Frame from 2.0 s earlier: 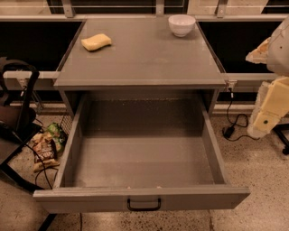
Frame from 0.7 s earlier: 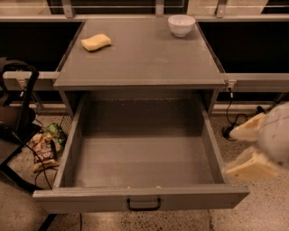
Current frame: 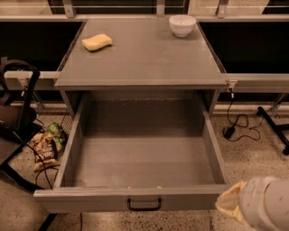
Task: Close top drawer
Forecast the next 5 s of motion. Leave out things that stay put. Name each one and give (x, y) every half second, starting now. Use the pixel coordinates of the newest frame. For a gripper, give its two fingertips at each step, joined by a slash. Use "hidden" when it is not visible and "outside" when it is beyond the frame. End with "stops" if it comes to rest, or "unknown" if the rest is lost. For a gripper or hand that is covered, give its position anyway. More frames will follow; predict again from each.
grey top drawer with black handle: (142, 152) (142, 152) (142, 152) (142, 151) (142, 148) (142, 142) (142, 135) (143, 130) (142, 127) (142, 125) (141, 123)
white gripper with yellow fingers: (217, 202)/(217, 207) (219, 215)/(217, 222) (209, 220)/(209, 226) (187, 212)/(187, 220) (180, 204)/(181, 213) (175, 192)/(175, 200) (169, 177)/(169, 181) (163, 165)/(163, 170) (159, 158)/(158, 162) (154, 152)/(153, 156) (151, 148)/(151, 151)

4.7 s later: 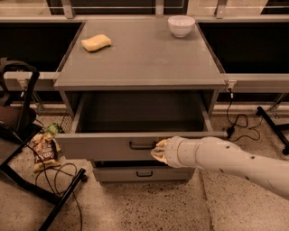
grey top drawer with black handle: (141, 125) (141, 122) (141, 120) (141, 118) (141, 116) (141, 115) (141, 115) (141, 115) (141, 112) stops
white gripper with yellow fingers: (152, 150)/(152, 154) (151, 147)/(150, 150) (150, 143)/(149, 147) (149, 139)/(148, 143) (149, 134)/(149, 139) (149, 132)/(148, 136) (149, 131)/(148, 136) (149, 131)/(148, 137) (151, 125)/(148, 148) (153, 120)/(148, 158) (154, 119)/(147, 152)

